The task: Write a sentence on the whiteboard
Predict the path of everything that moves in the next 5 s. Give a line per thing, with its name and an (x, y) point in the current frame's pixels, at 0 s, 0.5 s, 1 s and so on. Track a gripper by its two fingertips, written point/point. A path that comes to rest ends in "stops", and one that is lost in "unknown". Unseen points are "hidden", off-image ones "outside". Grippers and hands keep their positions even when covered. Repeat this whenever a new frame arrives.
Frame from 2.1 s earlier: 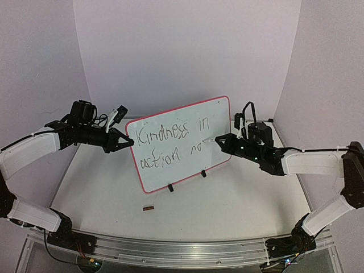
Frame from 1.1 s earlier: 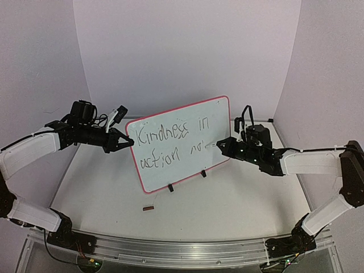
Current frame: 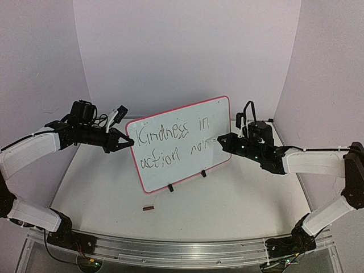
white marker: (219, 139) (221, 144) (221, 143) (222, 139) (220, 139) (218, 141) (217, 140) (217, 141) (217, 142) (221, 145) (226, 144)
right gripper: (217, 138)/(217, 140) (219, 142)/(219, 145) (220, 142)/(220, 145) (220, 137)/(220, 140) (219, 138)/(219, 140) (217, 139)/(217, 142) (216, 139)/(216, 142) (215, 139)/(215, 142) (216, 141)/(216, 143) (219, 144)/(219, 146) (224, 143)/(224, 146)

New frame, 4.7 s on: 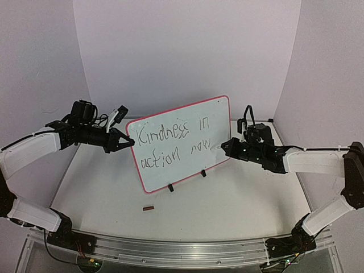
white marker: (223, 146) (226, 144) (226, 143) (230, 142) (233, 141) (236, 140) (245, 141) (247, 143) (245, 146) stops
left gripper: (134, 141)/(134, 143) (134, 141)/(134, 143) (134, 141)/(134, 143) (134, 144)/(134, 146) (135, 146)/(135, 149) (135, 149)/(135, 151) (130, 149)/(130, 152) (127, 156)/(127, 159) (140, 186)/(141, 190) (151, 205)/(152, 208) (153, 207)/(154, 210)
right gripper: (221, 145)/(221, 147) (225, 143)/(225, 145) (225, 142)/(225, 144) (228, 141)/(228, 144) (231, 140)/(231, 143) (234, 139)/(234, 142) (243, 139)/(243, 142) (246, 142)/(246, 144) (243, 145)/(243, 147) stops

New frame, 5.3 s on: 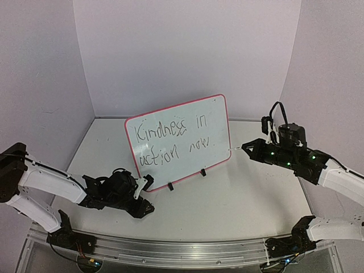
white marker: (243, 147) (244, 148) (244, 148) (238, 153) (218, 170) (209, 184) (203, 192) (202, 192) (201, 195) (199, 197) (200, 198)
red marker cap: (148, 208) (148, 209) (149, 210) (154, 210) (165, 207) (177, 209) (182, 210) (183, 209) (184, 207) stops
left gripper: (153, 207)/(154, 210) (151, 207)/(153, 213) (150, 207)/(152, 214) (153, 208)/(155, 211) (165, 206)/(166, 209) (175, 210)/(176, 212) (180, 210)/(180, 213) (181, 210)/(182, 213) (183, 208)/(183, 211) stops
right gripper: (242, 146)/(242, 148) (243, 147)/(243, 149) (243, 147)/(243, 150) (238, 151)/(238, 154) (219, 166)/(220, 169) (211, 179)/(213, 182) (205, 186)/(207, 189) (204, 187)/(206, 190) (204, 188)/(206, 192) (203, 191)/(205, 194) (199, 193)/(201, 197)

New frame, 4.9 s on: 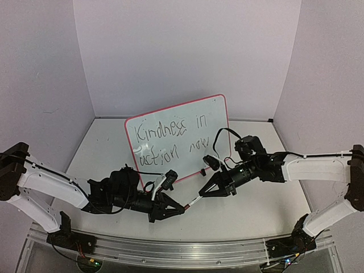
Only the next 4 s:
white marker: (200, 197) (199, 199) (196, 208) (195, 209) (195, 209) (211, 192) (222, 182) (220, 184) (219, 186)
red marker cap: (186, 208) (187, 210) (184, 220) (184, 220) (184, 219) (200, 201) (210, 190) (209, 192) (208, 193)
left gripper: (184, 209)/(185, 212) (185, 211)/(186, 214) (184, 220)/(184, 224) (182, 221)/(182, 224) (180, 220)/(180, 223) (166, 193)/(166, 197) (149, 172)/(150, 177) (122, 160)/(126, 169) (96, 148)/(102, 161)
right gripper: (199, 193)/(201, 197) (197, 195)/(200, 199) (193, 204)/(196, 208) (193, 205)/(196, 209) (193, 205)/(196, 209) (210, 189)/(212, 192) (227, 176)/(229, 179) (245, 164)/(248, 169) (263, 152)/(267, 160)

